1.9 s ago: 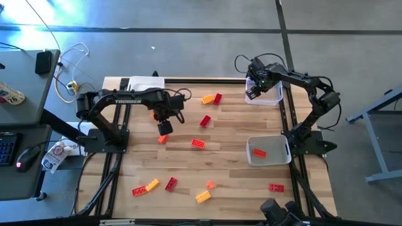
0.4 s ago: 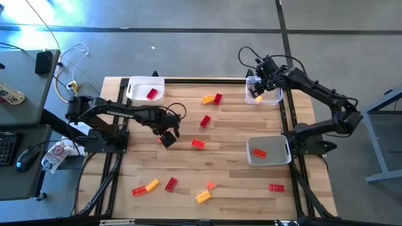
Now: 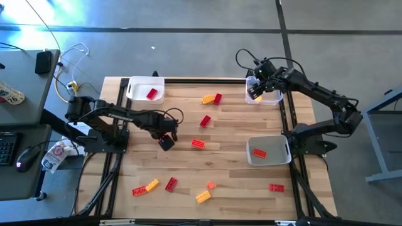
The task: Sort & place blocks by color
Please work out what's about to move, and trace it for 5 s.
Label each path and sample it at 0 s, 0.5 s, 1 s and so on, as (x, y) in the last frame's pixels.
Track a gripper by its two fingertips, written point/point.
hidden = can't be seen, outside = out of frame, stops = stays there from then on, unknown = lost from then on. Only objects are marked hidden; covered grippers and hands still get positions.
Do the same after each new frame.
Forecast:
small orange block: (163, 138) (163, 138) (169, 137) (180, 139) (189, 142) (192, 142) (196, 140) (199, 139) (201, 137) (209, 136) (223, 134)
robot's left gripper: (160, 135)/(165, 141) (156, 136)/(160, 143) (163, 137)/(165, 141) (180, 144)/(180, 147) (189, 146)/(187, 149) (190, 145)/(188, 147) (197, 145)/(195, 147) (200, 142)/(198, 144) (201, 138)/(199, 142) (201, 137)/(199, 142) (198, 132)/(197, 136)
robot's right gripper: (255, 89)/(263, 85) (255, 89)/(262, 85) (240, 103)/(245, 97) (224, 120)/(226, 112) (215, 132)/(213, 122) (205, 143)/(201, 133) (201, 143)/(197, 134) (202, 143)/(200, 140) (203, 139)/(202, 136) (212, 138)/(212, 135) (226, 135)/(227, 133)

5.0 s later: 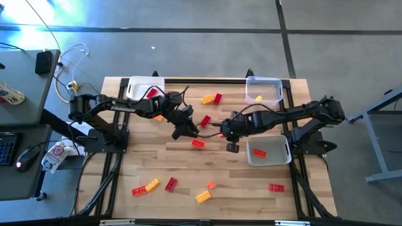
small orange block: (223, 134) hidden hidden hidden hidden hidden hidden hidden hidden (268, 146) (268, 146)
robot's left gripper: (198, 132)/(197, 137) (191, 124)/(192, 128) (179, 113)/(181, 118) (169, 110)/(171, 116) (161, 112)/(164, 117) (161, 118)/(164, 123) (158, 133)/(162, 137) (153, 150)/(156, 155) (151, 164)/(155, 169) (151, 173)/(155, 178) (152, 181)/(156, 186)
robot's right gripper: (226, 136)/(226, 133) (238, 133)/(239, 130) (253, 135)/(255, 133) (263, 145)/(265, 142) (266, 152)/(269, 150) (261, 152)/(266, 147) (260, 150)/(266, 145) (252, 145)/(258, 139) (247, 129)/(253, 123) (241, 121)/(247, 115) (241, 118)/(247, 112)

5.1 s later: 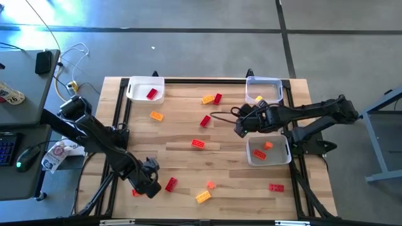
yellow block: hidden (153, 183) (158, 177) (166, 165) (175, 154) (188, 144) (195, 139) (200, 134) (203, 130) (207, 128) hidden
robot's left gripper: (152, 181)/(156, 186) (151, 183)/(155, 188) (150, 184)/(152, 187) (161, 174)/(162, 176) (173, 156)/(174, 159) (189, 145)/(189, 148) (198, 139)/(198, 142) (201, 134)/(201, 138) (201, 128)/(201, 134) (197, 123)/(198, 131) (197, 123)/(197, 131)
robot's right gripper: (241, 118)/(247, 112) (241, 118)/(246, 112) (238, 120)/(243, 114) (222, 131)/(225, 124) (213, 140)/(215, 132) (203, 145)/(203, 136) (200, 144)/(199, 135) (199, 139)/(199, 135) (200, 135)/(201, 132) (213, 121)/(214, 118) (228, 100)/(230, 98)

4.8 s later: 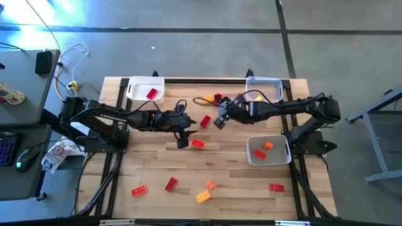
robot's left gripper: (196, 123)/(197, 131) (196, 124)/(197, 131) (190, 126)/(192, 133) (188, 129)/(190, 136) (186, 132)/(188, 139) (183, 133)/(185, 140) (178, 134)/(181, 140) stops
robot's right gripper: (220, 108)/(222, 107) (237, 93)/(239, 91) (254, 85)/(256, 84) (253, 91)/(256, 90) (252, 91)/(258, 88) (243, 93)/(249, 90) (226, 113)/(231, 109) (215, 126)/(219, 120) (204, 135)/(207, 128) (200, 142)/(203, 135) (198, 146)/(201, 139)

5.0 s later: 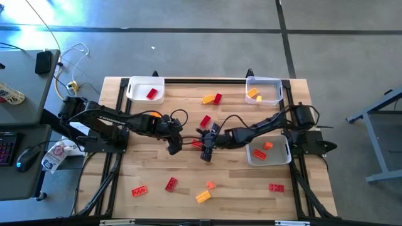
long red-orange block: (198, 144) (198, 144) (198, 144) (199, 143) (208, 139) (225, 133) (244, 131) hidden (258, 151) stops
robot's left gripper: (178, 133)/(181, 139) (178, 132)/(181, 139) (178, 132)/(181, 138) (178, 131)/(181, 138) (178, 131)/(181, 137) (184, 130)/(187, 136) (192, 122)/(195, 128) (192, 104)/(196, 109) (193, 104)/(197, 108) (198, 112)/(202, 116) (203, 118)/(207, 122)
robot's right gripper: (198, 146)/(201, 139) (199, 148)/(201, 141) (199, 150)/(202, 143) (199, 148)/(201, 144) (209, 144)/(211, 140) (226, 135)/(229, 131) (245, 136)/(249, 133) (261, 146)/(265, 144) (261, 155)/(266, 152) (259, 157)/(265, 153) (257, 154)/(264, 150)

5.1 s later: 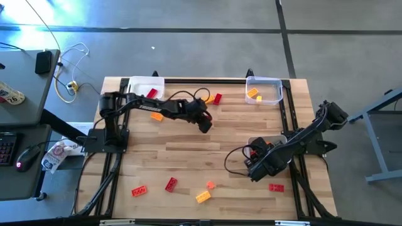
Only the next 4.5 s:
dark red block: (205, 121) (205, 121) (205, 121) (205, 121) (204, 120) (201, 116) (186, 100) (168, 88) (154, 83) (153, 87)
robot's left gripper: (203, 117)/(207, 121) (202, 118)/(206, 122) (202, 119)/(206, 123) (201, 118)/(205, 123) (201, 120)/(203, 124) (196, 116)/(198, 120) (184, 102)/(186, 106) (160, 89)/(162, 92) (147, 85)/(151, 87) (147, 89)/(152, 92)
robot's right gripper: (257, 154)/(264, 150) (256, 154)/(263, 150) (255, 154)/(262, 150) (255, 154)/(262, 150) (254, 155)/(261, 151) (253, 154)/(260, 150) (239, 154)/(245, 148) (225, 159)/(228, 152) (218, 169)/(218, 160) (218, 173)/(216, 165)

